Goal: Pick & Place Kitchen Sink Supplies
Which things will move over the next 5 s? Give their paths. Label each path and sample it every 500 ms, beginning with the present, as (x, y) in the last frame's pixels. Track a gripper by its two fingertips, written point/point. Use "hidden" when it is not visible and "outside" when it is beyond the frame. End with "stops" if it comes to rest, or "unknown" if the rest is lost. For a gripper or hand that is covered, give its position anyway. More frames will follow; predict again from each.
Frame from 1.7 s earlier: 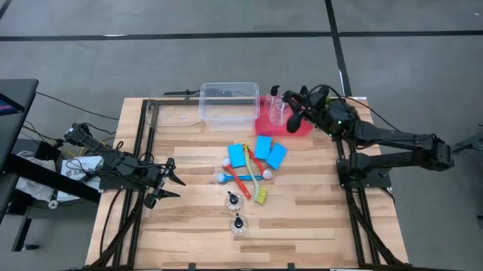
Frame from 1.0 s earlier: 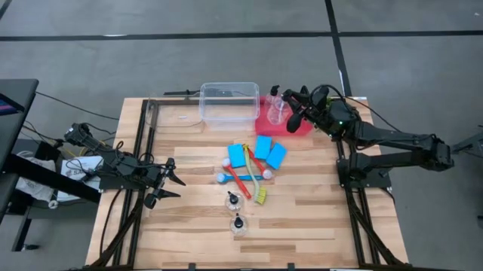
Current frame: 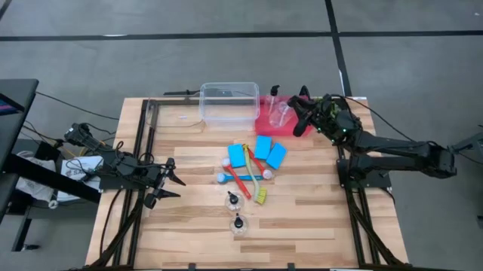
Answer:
clear pump soap bottle: (282, 114) (279, 114) (275, 114) (272, 115) (271, 117) (270, 118) (269, 118) stops
right gripper: (287, 103)/(293, 96) (282, 104)/(288, 97) (277, 104)/(283, 98) (273, 106)/(278, 100) (272, 108)/(277, 102) (271, 109)/(277, 103) (270, 111)/(276, 103) (270, 112)/(276, 105) (267, 116)/(274, 108) stops

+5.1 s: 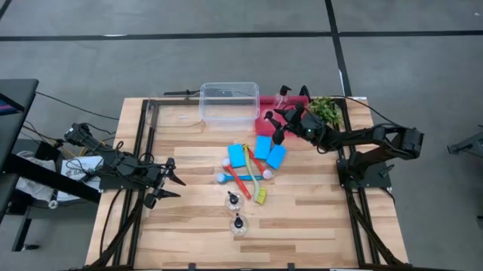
right gripper: (266, 117)/(273, 109) (269, 114)/(275, 107) (269, 109)/(275, 103) (274, 112)/(280, 106) (280, 116)/(286, 110) (286, 120)/(291, 114) (283, 130)/(288, 124) (285, 148)/(287, 140) (288, 170)/(288, 162) (292, 193)/(289, 185) (286, 196)/(282, 187)

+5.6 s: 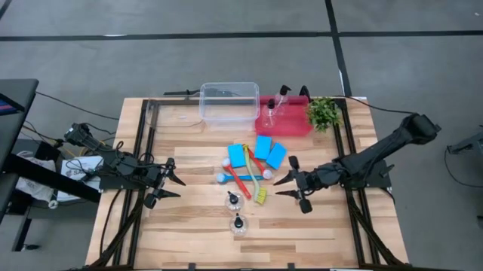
right gripper: (275, 193)/(272, 185) (270, 194)/(269, 185) (267, 195)/(266, 183) (261, 198)/(259, 187) (258, 198)/(256, 186) (257, 197)/(256, 185) (257, 197)/(256, 184) (257, 196)/(256, 183) (255, 198)/(253, 185) (248, 201)/(245, 187) (243, 203)/(239, 189)

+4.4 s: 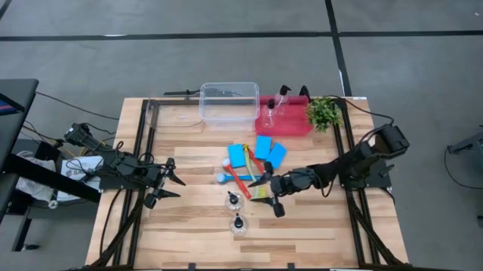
right gripper: (250, 200)/(247, 187) (243, 202)/(239, 189) (241, 205)/(237, 190) (238, 206)/(234, 191) (235, 207)/(231, 191) (233, 208)/(229, 192) (232, 208)/(229, 193) (231, 208)/(227, 193) (230, 209)/(225, 194) (227, 208)/(223, 193) (226, 210)/(222, 195)

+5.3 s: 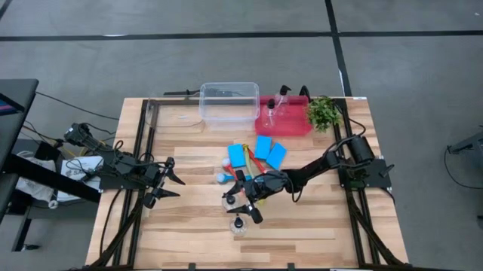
clear pump soap bottle: (231, 201) (231, 202) (232, 204) (232, 204) (235, 201) (239, 193) (258, 175) (279, 156) (285, 141) (288, 126) (285, 111)
right gripper: (226, 212)/(222, 197) (225, 209)/(222, 198) (225, 207)/(223, 198) (225, 206)/(223, 197) (227, 202)/(225, 193) (232, 195)/(230, 186) (251, 173)/(251, 163) (275, 151)/(277, 142) (282, 132)/(286, 125) (285, 114)/(291, 109) (278, 101)/(285, 96)

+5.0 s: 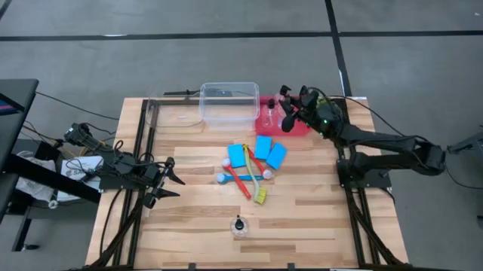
right gripper: (278, 101)/(285, 96) (278, 98)/(284, 93) (278, 95)/(285, 91) (276, 99)/(283, 94) (275, 101)/(282, 96) (275, 102)/(282, 97) (273, 103)/(282, 98) (271, 104)/(281, 98) stops

